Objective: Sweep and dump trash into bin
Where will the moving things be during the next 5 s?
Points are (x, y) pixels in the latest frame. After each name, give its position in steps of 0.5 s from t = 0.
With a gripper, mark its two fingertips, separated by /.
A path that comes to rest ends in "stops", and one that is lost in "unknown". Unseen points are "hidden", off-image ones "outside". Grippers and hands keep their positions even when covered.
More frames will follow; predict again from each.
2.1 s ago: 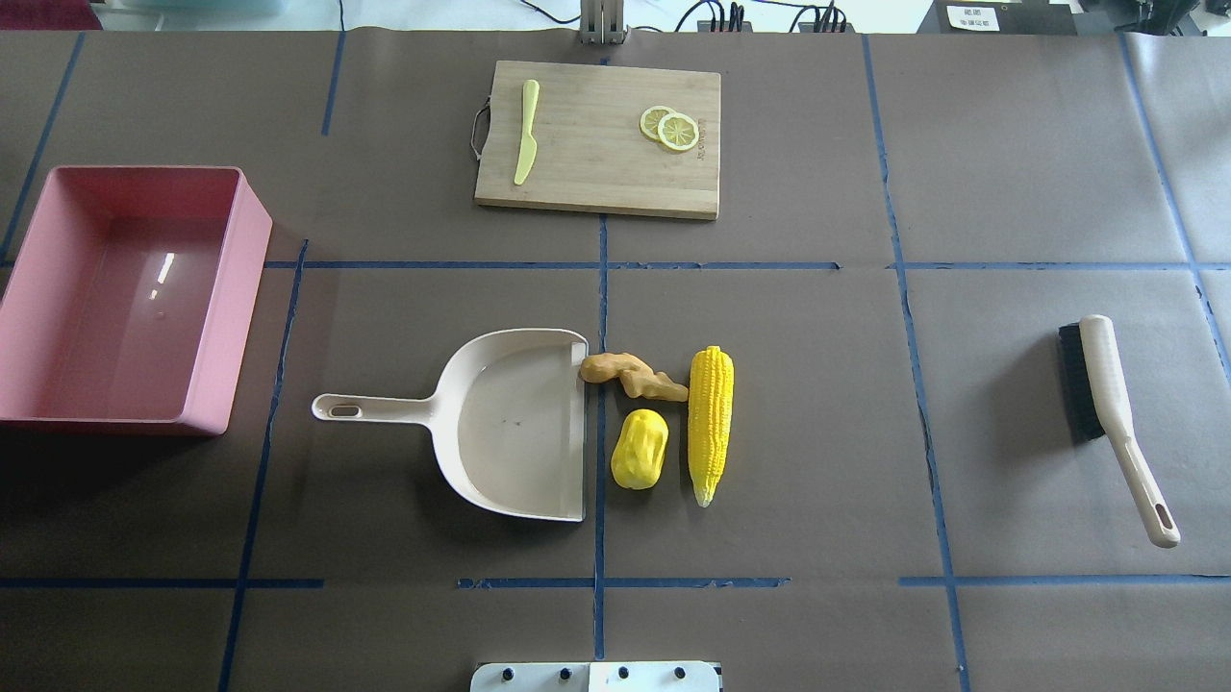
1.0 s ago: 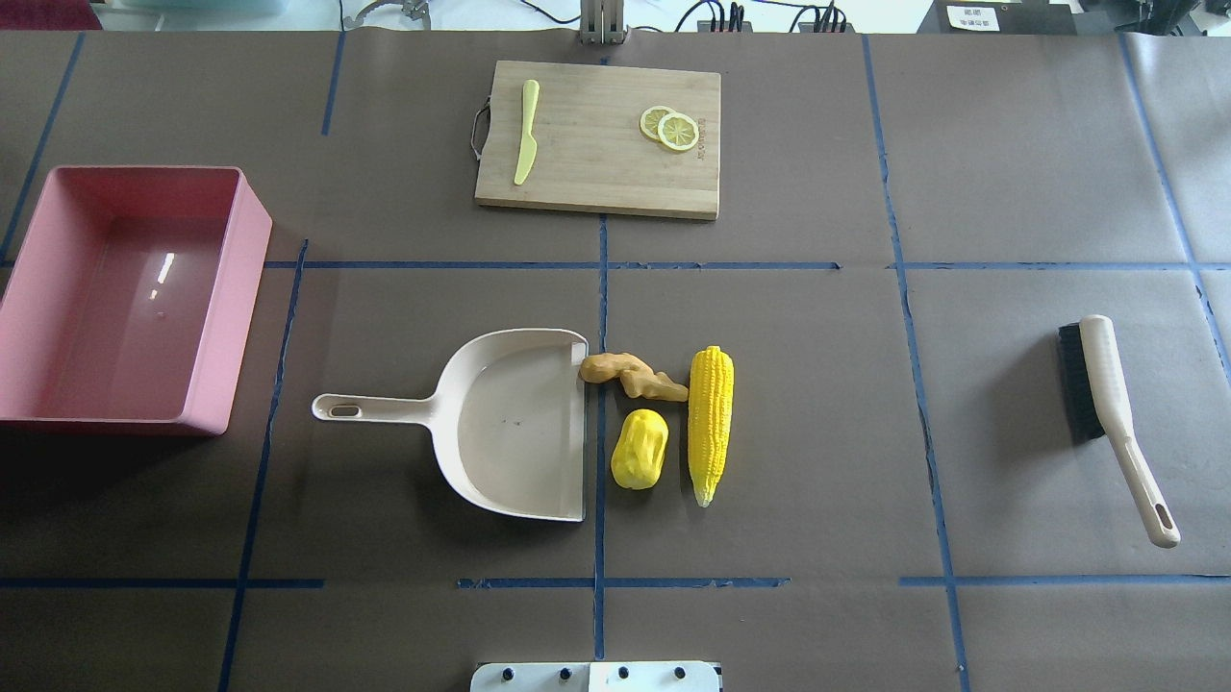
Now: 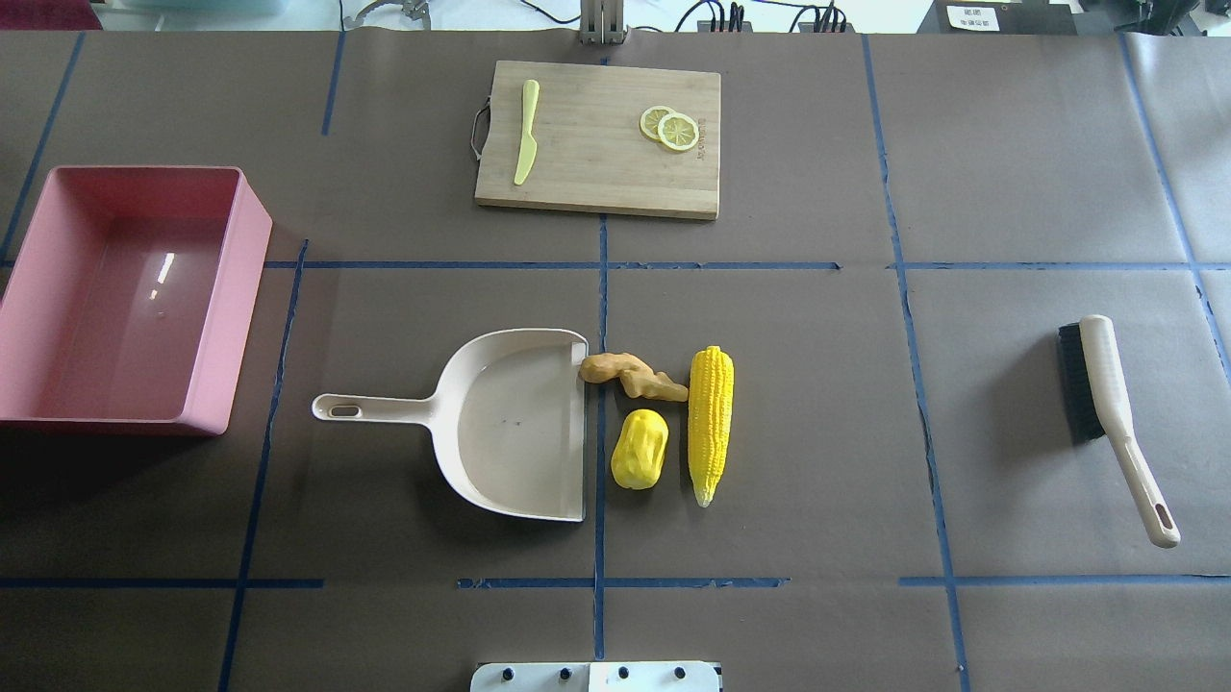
beige hand brush with black bristles: (1112, 413) (1112, 413) (1112, 413) (1112, 413) (1112, 413) (1112, 413) (1112, 413) (1112, 413) (1112, 413) (1091, 415) (1032, 419)
robot's left gripper: outside outside outside/(56, 291) (198, 276)/(235, 333) (306, 317)/(331, 381) (356, 318)/(374, 382) (370, 314)/(386, 379) (376, 312)/(391, 378) (379, 311)/(392, 376) (384, 321)/(397, 386) (391, 367)/(399, 433)
robot's right gripper: outside outside outside (1183, 315)/outside (1146, 355)/(1225, 352) (1127, 409)/(1204, 410) (1134, 455)/(1211, 453) (1128, 492)/(1205, 490) (1112, 504)/(1187, 502) (1124, 508)/(1150, 507) (1061, 515)/(1082, 512)

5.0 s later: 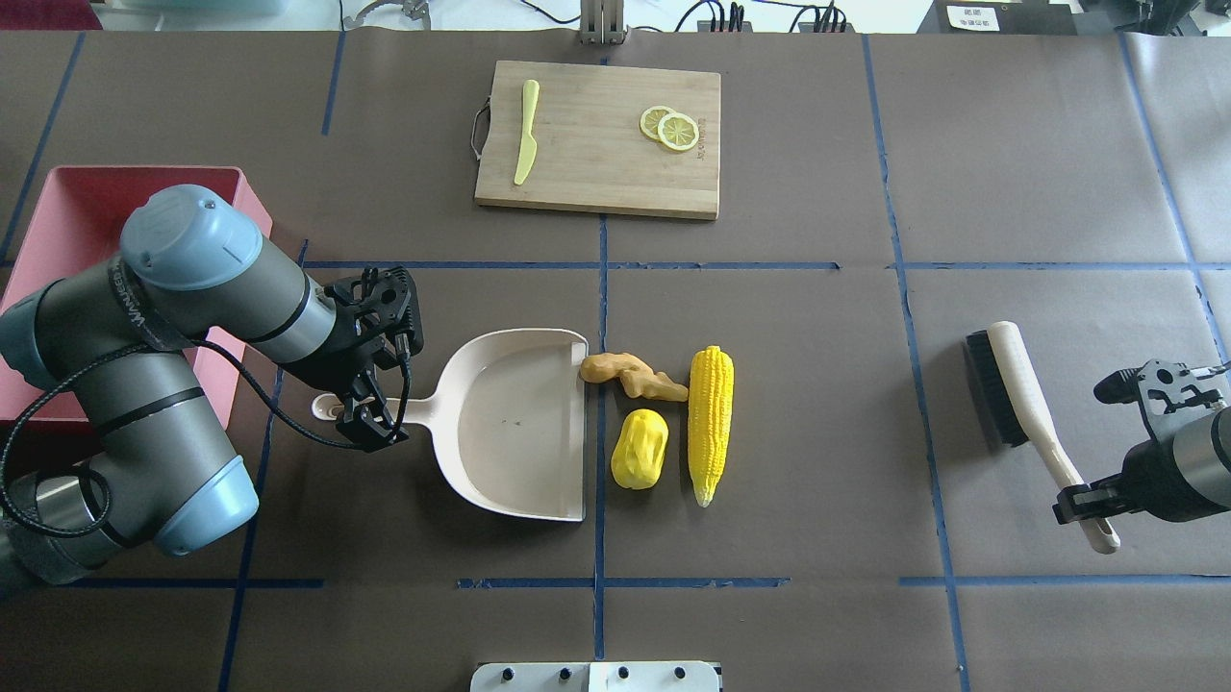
beige dustpan: (492, 421) (492, 421) (492, 421) (492, 411) (492, 398) (494, 399) (497, 399) (500, 396) (512, 396) (527, 396) (533, 398)
beige hand brush with black bristles: (1029, 419) (1002, 415) (976, 425) (929, 432) (863, 436) (808, 446) (768, 456) (732, 469) (698, 458) (670, 447) (647, 439)
yellow corn cob: (710, 423) (710, 423) (710, 423) (710, 423) (710, 423) (710, 423) (705, 423) (692, 425) (661, 420) (635, 414) (583, 421)
ginger root: (633, 377) (633, 377) (633, 377) (633, 377) (633, 377) (633, 377) (631, 376) (627, 375) (620, 366) (613, 358) (604, 332)
yellow toy potato: (639, 450) (639, 450) (639, 450) (639, 450) (639, 450) (639, 450) (639, 450) (638, 450) (616, 450) (589, 439) (546, 455)
robot's left gripper: (392, 369)/(400, 436) (403, 400)/(403, 469) (403, 397)/(402, 461) (402, 400)/(402, 436) (401, 396)/(402, 421) (403, 399)/(404, 423) (406, 399)/(407, 424) (410, 395)/(411, 420) (421, 393)/(422, 418) (436, 398)/(437, 422) (440, 401)/(442, 426)
robot's right gripper: (1059, 515)/(1079, 512) (1032, 513)/(1051, 508) (1013, 525)/(1032, 520) (966, 542)/(986, 537) (881, 536)/(902, 532) (808, 544)/(831, 543) (770, 555)/(793, 556) (725, 565)/(749, 566) (691, 554)/(714, 555) (660, 545)/(684, 545) (640, 536)/(663, 535)

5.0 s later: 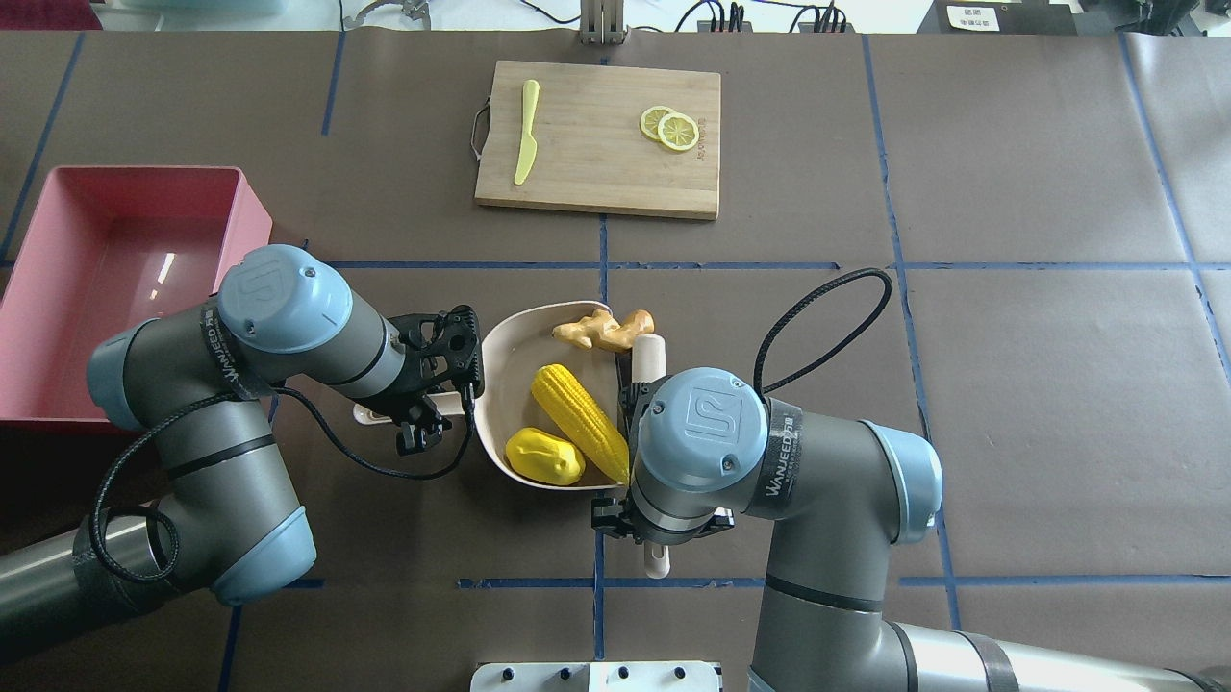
beige dustpan: (533, 398) (533, 398) (533, 398) (533, 398) (533, 398) (533, 395) (534, 393) (536, 391) (518, 337) (495, 283) (388, 233)
beige hand brush with black bristles: (646, 438) (626, 433) (613, 428) (606, 423) (601, 419) (608, 424) (635, 422) (672, 417) (780, 397) (885, 378) (945, 371)
yellow corn cob: (581, 421) (570, 420) (563, 417) (559, 413) (556, 409) (557, 406) (564, 406) (573, 406) (556, 352) (533, 299) (428, 252)
ginger root: (604, 331) (586, 329) (578, 327) (575, 325) (573, 323) (576, 329) (583, 334) (590, 337) (569, 282) (543, 228) (447, 188)
yellow toy potato: (544, 456) (535, 450) (529, 446) (525, 443) (521, 440) (524, 437) (527, 436) (529, 433) (514, 382) (493, 331) (386, 288)
robot's left gripper: (440, 401)/(442, 426) (440, 401)/(442, 426) (441, 403)/(443, 428) (442, 404)/(444, 429) (442, 404)/(444, 429) (442, 405)/(445, 429) (444, 405)/(447, 429) (447, 402)/(451, 427) (454, 381)/(459, 406) (405, 310)/(412, 335) (294, 262)/(301, 287)
robot's right gripper: (639, 535)/(663, 535) (614, 530)/(638, 530) (593, 525)/(617, 525) (578, 518)/(602, 518) (589, 519)/(614, 519) (596, 523)/(621, 523) (608, 529)/(634, 530) (662, 520)/(688, 521) (774, 512)/(800, 514) (883, 484)/(910, 485) (952, 476)/(979, 475)

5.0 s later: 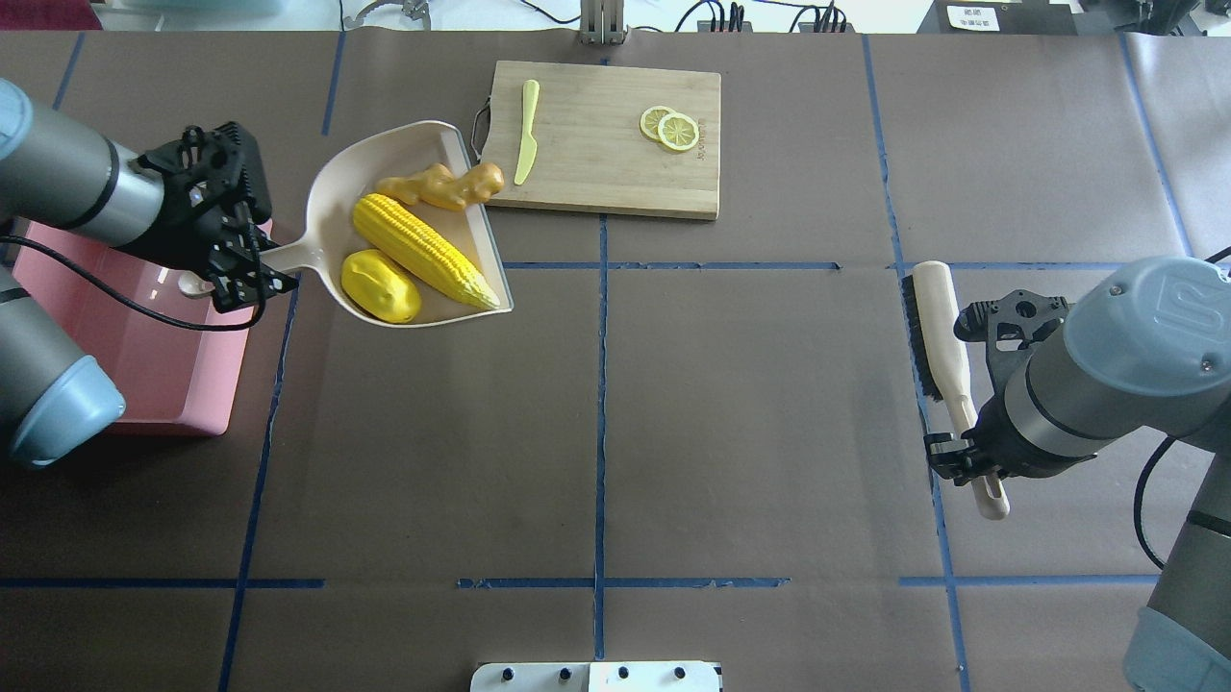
beige dustpan: (383, 231) (241, 232) (131, 237) (27, 242) hidden (6, 269) (9, 255) (107, 234) (279, 279) (418, 363) (458, 389)
beige hand brush with black bristles: (948, 371) (957, 375) (967, 379) (976, 384) (981, 387) (990, 390) (997, 389) (1002, 387) (1000, 386) (992, 382) (982, 378)
yellow corn cob: (423, 250) (288, 252) (176, 262) (69, 272) (55, 303) (144, 343) (181, 339) (181, 338) (181, 338) (181, 338) hidden
ginger root: (442, 186) (311, 196) (193, 205) (79, 213) (76, 265) (179, 356) hidden hidden hidden hidden hidden
yellow toy potato: (381, 286) (241, 291) (129, 302) (23, 313) hidden (33, 350) (124, 388) (135, 402) (135, 402) hidden hidden
robot's left gripper: (288, 261)/(295, 286) (134, 259)/(140, 286) outside outside outside outside outside outside (196, 264)/(192, 292) (321, 350)/(318, 377) (361, 366)/(357, 392)
robot's right gripper: (954, 477)/(980, 475) (970, 479)/(995, 477) (971, 478)/(997, 477) (987, 484)/(1012, 483) (989, 486)/(1014, 484) (1001, 490)/(1026, 489) (1011, 491)/(1036, 490) (1015, 487)/(1040, 486) (1011, 485)/(1036, 483) (1005, 483)/(1030, 482) (989, 476)/(1013, 475)

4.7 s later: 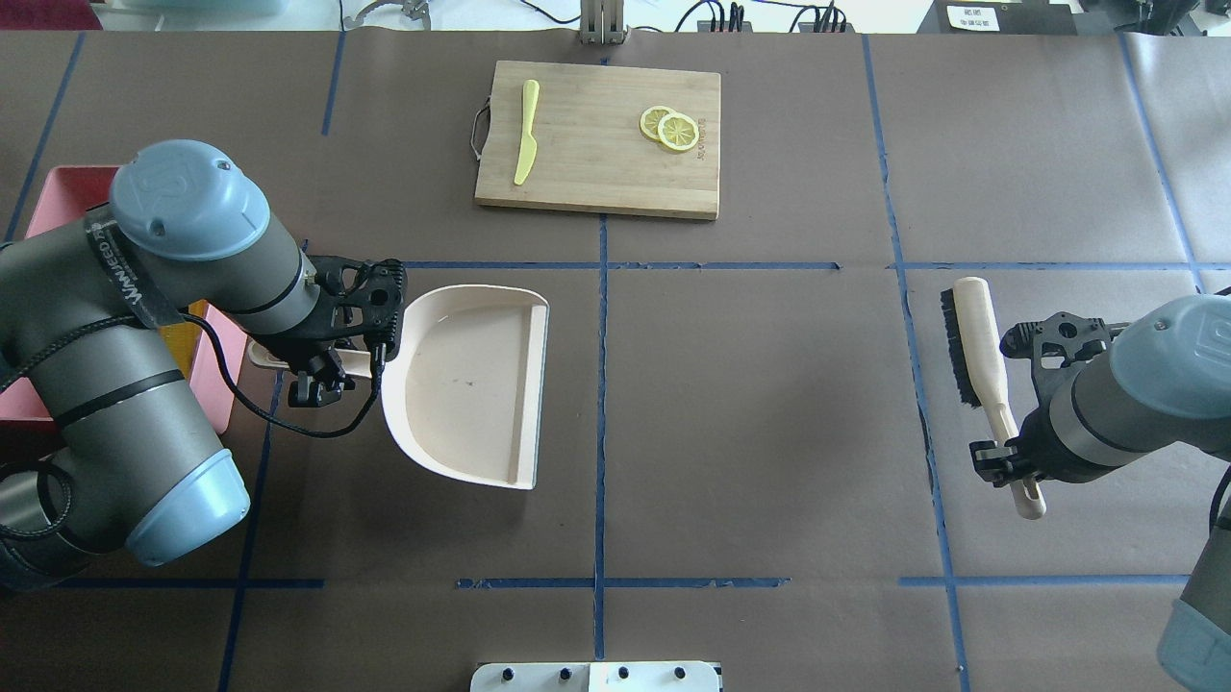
beige dustpan: (446, 381) (469, 398) (490, 407) (503, 415) (510, 420) stops
beige hand brush with black bristles: (985, 379) (980, 377) (979, 377) (979, 377) (979, 377) (976, 377) (987, 374) (1028, 385) (1079, 403) (1097, 409) (1115, 415)
robot's left gripper: (348, 359)/(343, 385) (375, 377)/(371, 403) (397, 396)/(395, 422) (412, 401)/(410, 427) (419, 404)/(416, 429) (421, 385)/(417, 447) (409, 350)/(407, 424) (282, 270)/(293, 348) (71, 225)/(103, 297) outside/(23, 280) outside/(19, 283)
robot's right gripper: (995, 479)/(1020, 478) (988, 475)/(1012, 474) (987, 475)/(1012, 474) (987, 476)/(1011, 475) (987, 476)/(1011, 475) (984, 476)/(1008, 474) (991, 474)/(1015, 473) (1038, 481)/(1062, 480) (1102, 504)/(1125, 503) (1139, 513)/(1161, 514) (1139, 514)/(1162, 515)

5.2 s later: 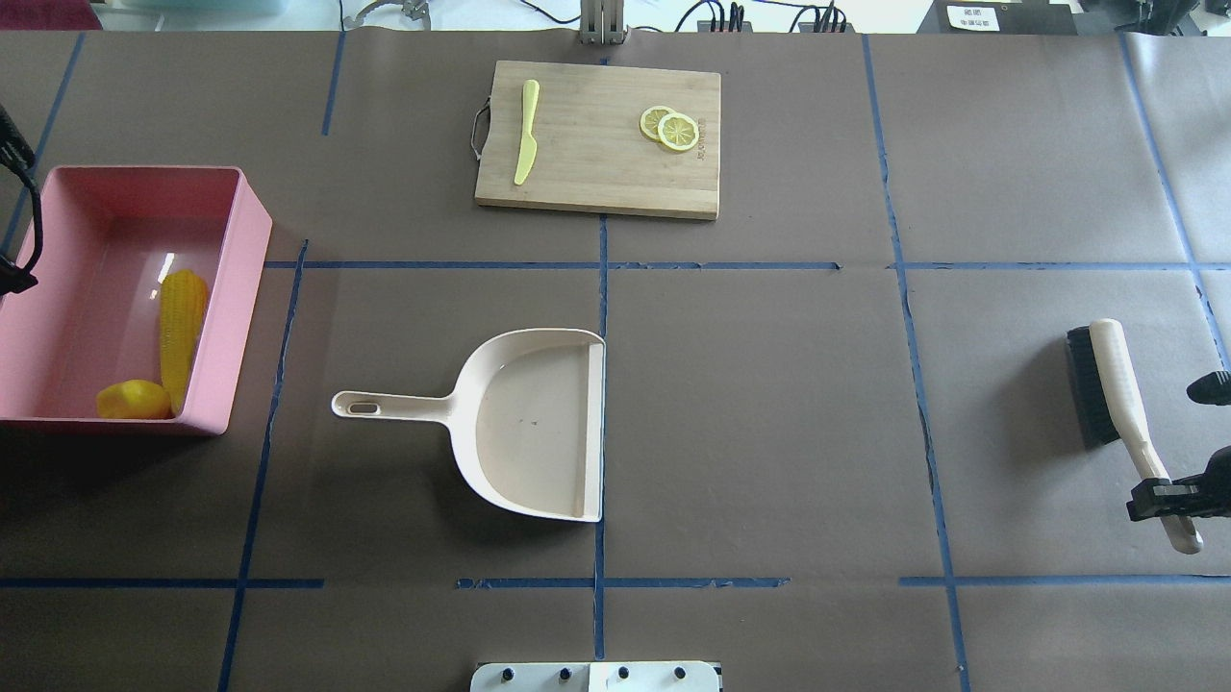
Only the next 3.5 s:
robot's left gripper: outside/(20, 285) outside/(12, 283) outside outside outside outside outside outside
robot's right gripper: (1134, 513)/(1162, 513) (1119, 504)/(1190, 506) (1180, 464)/outside outside outside outside outside outside

